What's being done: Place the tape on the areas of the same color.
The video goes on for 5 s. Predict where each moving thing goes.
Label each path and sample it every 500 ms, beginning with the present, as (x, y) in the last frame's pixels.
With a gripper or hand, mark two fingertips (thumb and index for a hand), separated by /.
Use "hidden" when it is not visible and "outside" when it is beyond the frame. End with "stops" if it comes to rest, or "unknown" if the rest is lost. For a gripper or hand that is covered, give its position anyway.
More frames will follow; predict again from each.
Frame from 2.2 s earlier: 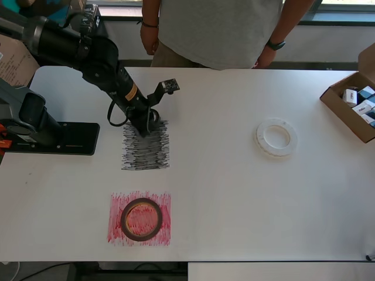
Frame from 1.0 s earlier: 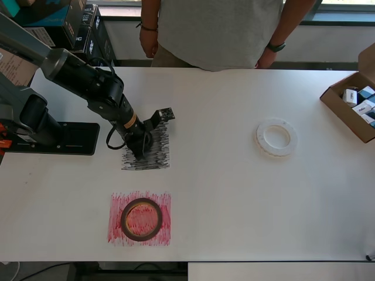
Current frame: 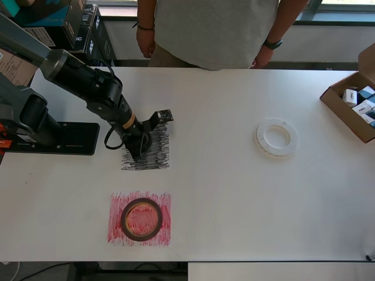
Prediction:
robot's right gripper: (143, 145)/(144, 147) (146, 145)/(147, 150) (148, 141)/(150, 147) (154, 129)/(154, 136) (174, 104)/(173, 113) (257, 107)/(257, 117) (294, 123)/(295, 132) (285, 132)/(286, 140) (277, 132)/(278, 139) (273, 130)/(274, 137) (267, 133)/(268, 140)

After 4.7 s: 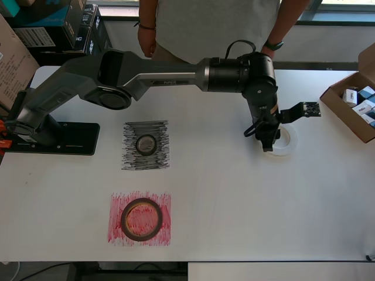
white tape roll: (277, 138) (277, 138) (277, 138) (277, 138) (278, 142) (263, 147) (246, 150) (229, 153) (222, 154) stops
hand on the right: (256, 64)/(254, 69) (258, 63)/(257, 69) (259, 62)/(259, 69) (258, 60)/(260, 69) (264, 93)/(274, 110) (243, 110)/(259, 130) (227, 111)/(240, 131) (213, 109)/(223, 129) (208, 81)/(212, 94) (220, 70)/(224, 77) (237, 70)/(243, 74)
robot's right gripper: (270, 132)/(271, 139) (264, 127)/(265, 134) (272, 125)/(272, 132) (278, 127)/(277, 134) (279, 128)/(278, 135) (278, 136)/(276, 143) (268, 145)/(267, 152) (264, 142)/(263, 149) (270, 129)/(269, 136) (285, 136)/(285, 143) (303, 111)/(303, 120)

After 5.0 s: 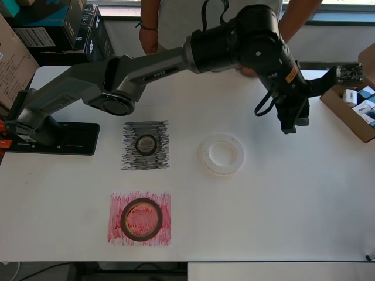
hand on the left: (155, 54)/(152, 57) (154, 54)/(152, 58) (154, 54)/(151, 59) (154, 54)/(151, 58) (154, 52)/(151, 57) (156, 48)/(153, 52) (165, 42)/(162, 48) (163, 23)/(161, 27) (168, 21)/(161, 28) (176, 33)/(159, 43) (186, 47)/(160, 54)
hand on the right: (237, 70)/(243, 74) (236, 72)/(242, 75) (236, 73)/(242, 75) (236, 73)/(242, 75) (239, 71)/(246, 72) (253, 58)/(258, 58) (246, 44)/(251, 46) (245, 30)/(250, 33) (258, 35)/(263, 41) (275, 53)/(280, 64) (285, 60)/(284, 69)
robot's right gripper: (303, 111)/(303, 120) (296, 91)/(297, 100) (253, 78)/(254, 87) (213, 127)/(213, 136) (194, 142)/(194, 149) (197, 139)/(196, 146) (201, 145)/(198, 152) (216, 147)/(213, 154) (220, 154)/(217, 162) (219, 157)/(218, 165) (222, 159)/(221, 169)

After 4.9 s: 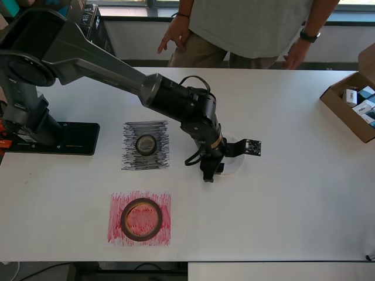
white tape roll: (222, 154) (222, 154) (222, 154) (222, 154) (222, 154) (222, 154) (218, 151) (201, 137) (172, 117) (154, 104) (155, 90)
hand on the left: (183, 46)/(158, 53) (194, 48)/(169, 58) (199, 51)/(182, 62) (203, 52)/(192, 64) (202, 50)/(190, 61) (204, 51)/(194, 60) (205, 52)/(194, 60) (205, 52)/(195, 59) stops
hand on the right: (284, 59)/(284, 68) (286, 66)/(287, 71) (289, 64)/(288, 70) (291, 62)/(290, 69) (288, 64)/(288, 70) (294, 62)/(292, 69) (292, 63)/(291, 69) stops
robot's right gripper: (218, 158)/(218, 168) (225, 161)/(225, 170) (224, 163)/(224, 172) (222, 163)/(222, 172) (221, 163)/(220, 172) (220, 163)/(219, 173) (220, 165)/(220, 171) (207, 150)/(208, 156) (164, 121)/(166, 125) (153, 110)/(156, 115) (173, 96)/(175, 100)

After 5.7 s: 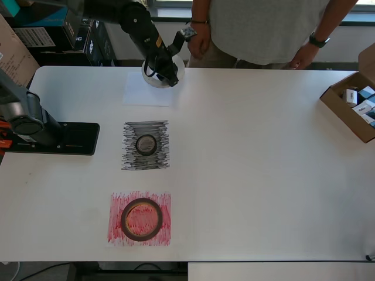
white tape roll: (163, 71) (154, 78) (151, 83) (147, 79) (142, 76) (144, 79) (147, 83) (148, 86) stops
hand on the left: (204, 52)/(197, 59) (203, 52)/(197, 59) (204, 50)/(197, 58) (203, 52)/(196, 59) (202, 53)/(196, 60) (200, 53)/(195, 60) (199, 53)/(194, 60) (198, 53)/(193, 60) (199, 52)/(194, 59) (198, 46)/(193, 54) (183, 49)/(180, 56)
hand on the right: (291, 64)/(291, 69) (290, 64)/(290, 69) (291, 64)/(291, 69) (290, 64)/(290, 69) (288, 64)/(288, 69) (287, 64)/(287, 69) (286, 64)/(286, 69) (285, 64)/(286, 69) (286, 64)/(287, 69) (284, 61)/(286, 66) (272, 58)/(275, 63)
robot's right gripper: (170, 78)/(173, 81) (160, 85)/(163, 88) (154, 92)/(157, 95) (145, 92)/(147, 95) (149, 83)/(152, 86) (152, 93)/(154, 96) (153, 95)/(156, 98) (153, 92)/(157, 97) (154, 91)/(158, 97) (172, 61)/(177, 67) (153, 41)/(154, 42)

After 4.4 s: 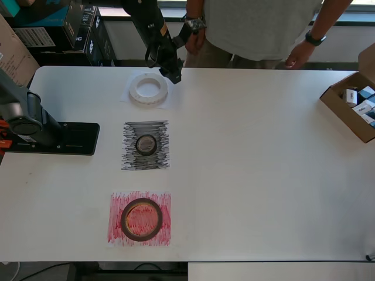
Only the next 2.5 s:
hand on the left: (199, 47)/(194, 55) (187, 47)/(184, 54) (158, 52)/(157, 59) (133, 51)/(133, 58) (131, 53)/(129, 60) (129, 55)/(124, 62)
hand on the right: (286, 63)/(288, 67) (275, 58)/(278, 63) (247, 56)/(251, 62) (220, 53)/(224, 60) (219, 50)/(223, 57) (218, 48)/(221, 54)
robot's right gripper: (171, 71)/(175, 77) (160, 45)/(162, 48) (104, 20)/(104, 20) (70, 48)/(70, 48) (83, 82)/(83, 82) (100, 97)/(100, 97)

